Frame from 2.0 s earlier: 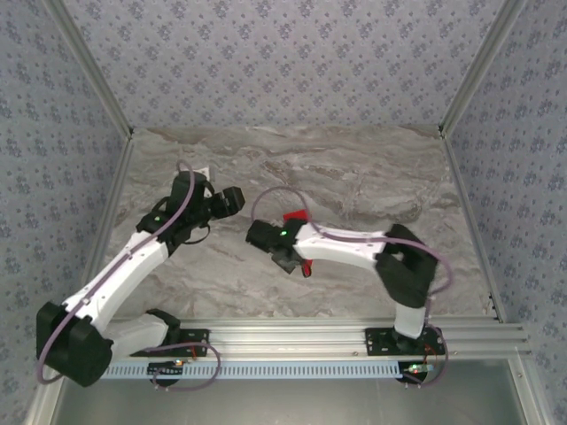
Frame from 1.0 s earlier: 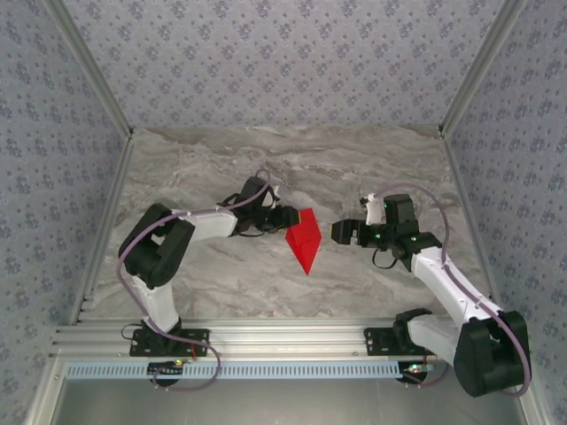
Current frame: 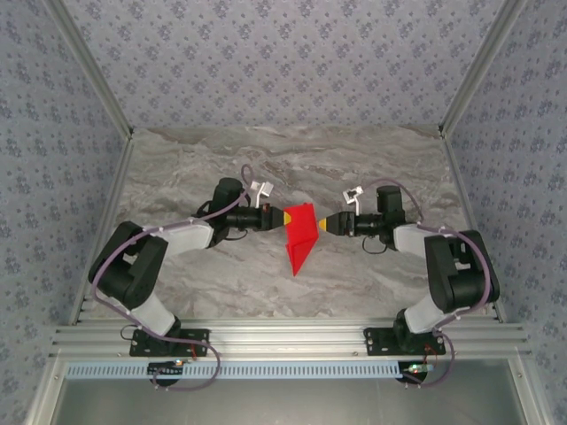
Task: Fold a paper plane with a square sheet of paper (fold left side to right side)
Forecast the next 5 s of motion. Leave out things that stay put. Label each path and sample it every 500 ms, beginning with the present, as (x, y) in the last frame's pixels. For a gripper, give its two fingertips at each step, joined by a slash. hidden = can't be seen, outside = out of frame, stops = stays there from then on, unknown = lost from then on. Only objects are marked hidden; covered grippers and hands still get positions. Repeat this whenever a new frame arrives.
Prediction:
red folded paper: (301, 235) (303, 236) (303, 236) (304, 239) (305, 241) (305, 242) (306, 243) (306, 243) (306, 243) (311, 240) (312, 240)
robot's left gripper: (290, 219)/(290, 219) (292, 220)/(292, 220) (291, 220)/(291, 220) (273, 225)/(283, 224) (287, 246)/(301, 253) (300, 256)/(314, 264) (294, 260)/(306, 267) (296, 262)/(303, 267) (299, 264)/(301, 265) (306, 261)/(307, 261) (310, 259)/(310, 259)
robot's right gripper: (318, 224)/(324, 225) (308, 224)/(309, 222) (310, 229)/(311, 229) (313, 232)/(313, 232) (313, 235)/(313, 235) (314, 237)/(314, 237) (314, 238)/(314, 238) (312, 239)/(312, 239) (313, 237)/(315, 239) (338, 217)/(351, 221) (328, 243)/(341, 246)

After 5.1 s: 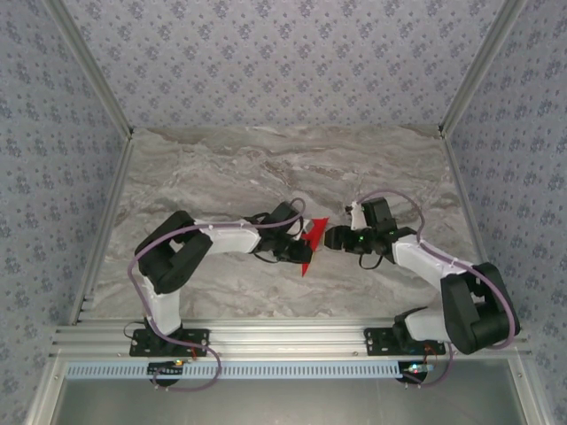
robot's left gripper: (310, 260)/(310, 260) (311, 253)/(311, 253) (310, 252)/(310, 252) (310, 253)/(310, 253) (309, 254)/(311, 253) (302, 249)/(307, 246) (297, 241)/(303, 237) (301, 234)/(306, 230) (306, 231)/(306, 231) stops
robot's right gripper: (324, 241)/(337, 243) (317, 235)/(328, 238) (313, 237)/(323, 240) (310, 234)/(320, 237) (310, 233)/(320, 237) (310, 233)/(320, 237) (310, 233)/(320, 237) (310, 233)/(320, 237) (310, 233)/(320, 237) (317, 219)/(328, 225) (310, 213)/(322, 222)

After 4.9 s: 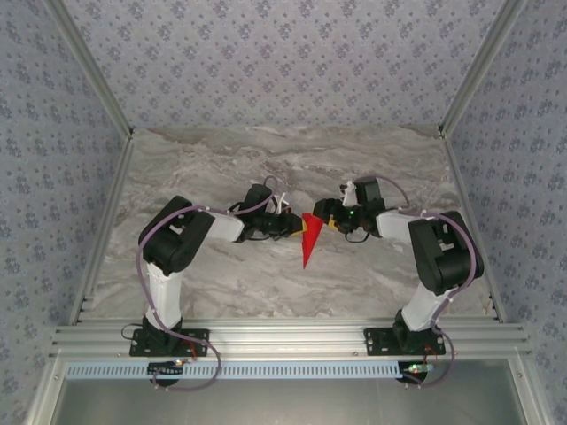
robot's right gripper: (311, 213)/(324, 221) (308, 214)/(320, 222) (307, 214)/(320, 223) (306, 216)/(320, 223) (306, 216)/(320, 223) (315, 215)/(317, 216) (310, 220)/(311, 221) (312, 222)/(313, 222) (314, 224)/(315, 224) stops

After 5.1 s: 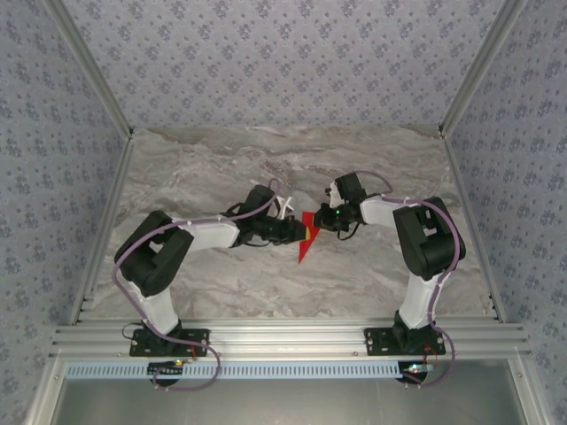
robot's left gripper: (307, 237)/(309, 236) (311, 250)/(313, 249) (309, 252)/(311, 251) stops
robot's right gripper: (315, 225)/(316, 226) (315, 225)/(316, 226) (315, 225)/(316, 225) (315, 225)/(316, 225) (319, 223)/(319, 223) (311, 234)/(312, 234) (309, 237)/(309, 237) (314, 235)/(314, 235) (320, 225)/(321, 225) (326, 217)/(326, 217) (344, 197)/(344, 197)

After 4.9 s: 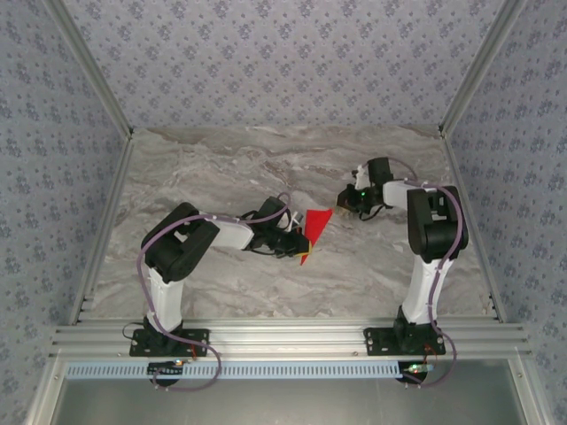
robot's left gripper: (310, 252)/(310, 252) (310, 252)/(310, 252) (310, 252)/(310, 252) (314, 256)/(315, 256) (312, 258)/(313, 258) (310, 260)/(312, 259) (309, 262)/(310, 262) (305, 262)/(305, 262) (299, 259)/(299, 259) (308, 250)/(311, 249) (303, 259)/(305, 259)
robot's right gripper: (336, 204)/(337, 204) (333, 207)/(333, 207) (320, 225)/(321, 225) stops

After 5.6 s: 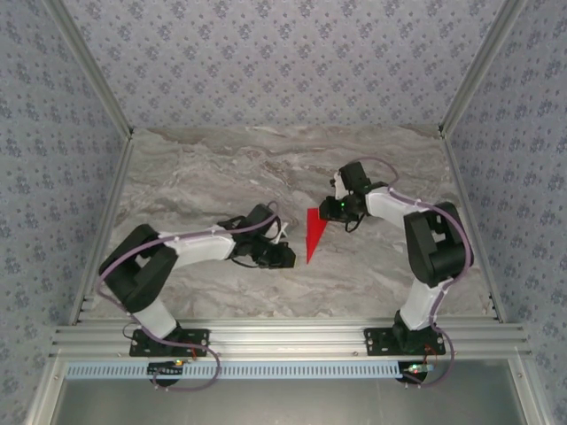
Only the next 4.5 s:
red folded paper: (315, 229) (315, 230) (316, 230) (315, 230) (311, 230) (322, 240) (321, 240) (322, 231) (327, 193) (330, 194)
robot's left gripper: (291, 266)/(294, 266) (269, 230)/(282, 229) (263, 223)/(277, 222) (257, 220)/(272, 219) (245, 217)/(263, 215) (235, 213)/(262, 211) (229, 214)/(260, 212) stops
robot's right gripper: (321, 216)/(328, 217) (306, 224)/(328, 221) (313, 229)/(328, 226) (321, 228)/(321, 228) (322, 240)/(323, 240) (323, 233)/(339, 231) (315, 246)/(334, 246) (316, 250)/(322, 250) (330, 198)/(332, 198) (331, 202)/(335, 202)

